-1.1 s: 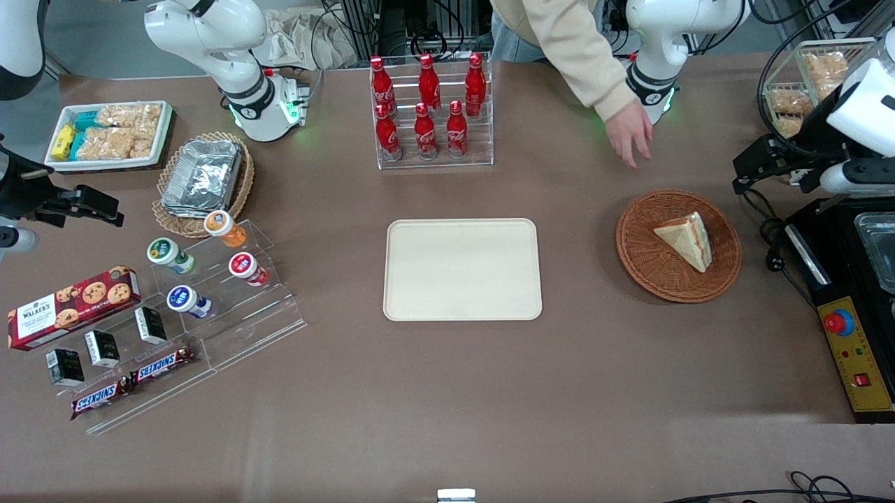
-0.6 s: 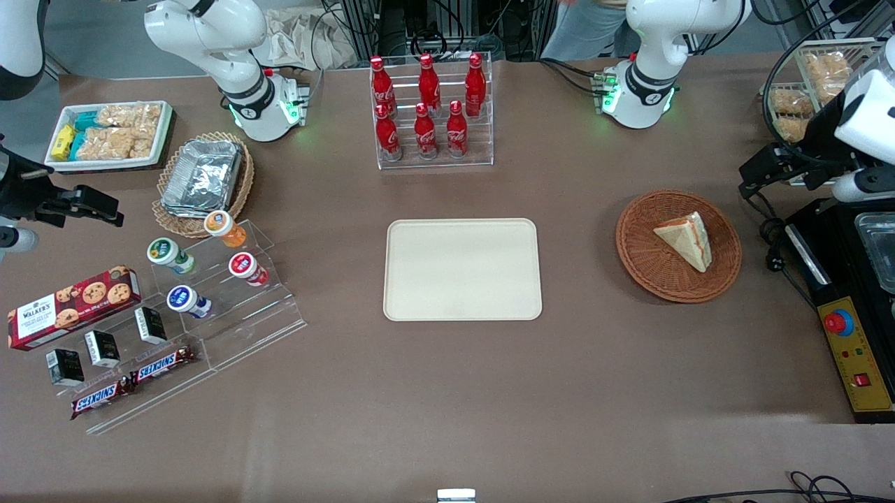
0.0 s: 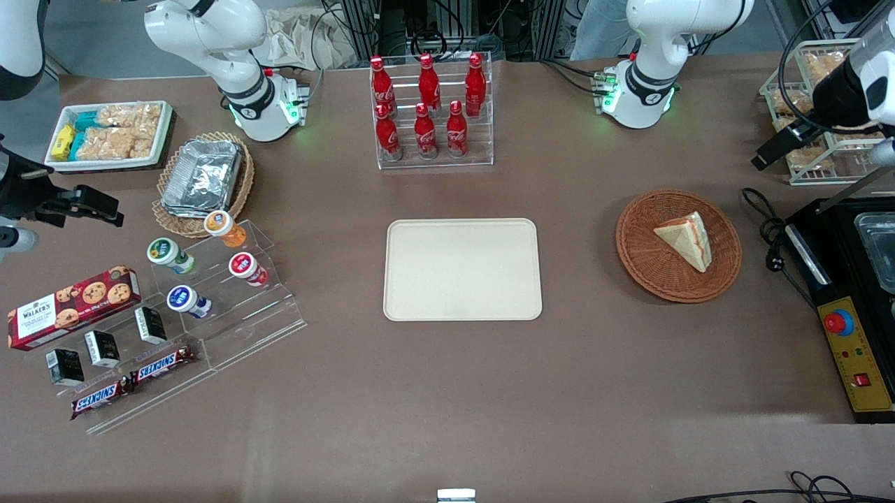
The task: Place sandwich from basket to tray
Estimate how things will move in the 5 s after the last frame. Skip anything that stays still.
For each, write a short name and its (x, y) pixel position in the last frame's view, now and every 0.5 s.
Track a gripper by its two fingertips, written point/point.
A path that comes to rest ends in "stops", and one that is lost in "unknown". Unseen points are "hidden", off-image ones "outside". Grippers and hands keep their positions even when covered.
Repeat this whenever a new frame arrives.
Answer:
triangular sandwich: (685, 239) (685, 239) (685, 239) (685, 239) (685, 239) (688, 239) (695, 232) (677, 200) (567, 208) (525, 241) (519, 249)
gripper: (759, 166)/(799, 140) (730, 178)/(762, 150) (697, 221)/(725, 194) (674, 234)/(698, 210) (682, 244)/(704, 220) (684, 242)/(694, 232) (691, 229)/(700, 222) (672, 188)/(683, 185) (559, 186)/(571, 186) (515, 226)/(525, 226) (515, 242)/(525, 242)

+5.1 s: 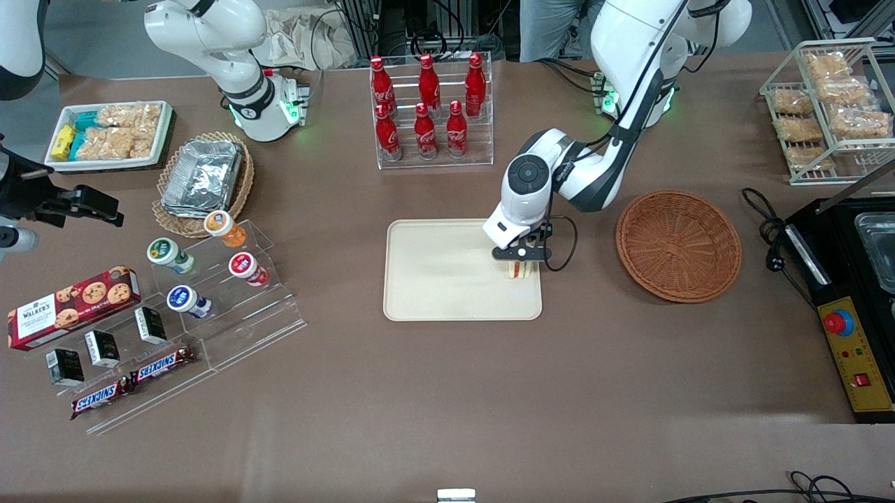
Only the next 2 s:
gripper: (514, 242)/(525, 243) (498, 248)/(533, 248) (519, 227)/(569, 225) (602, 213)/(660, 215) (712, 190)/(773, 193)

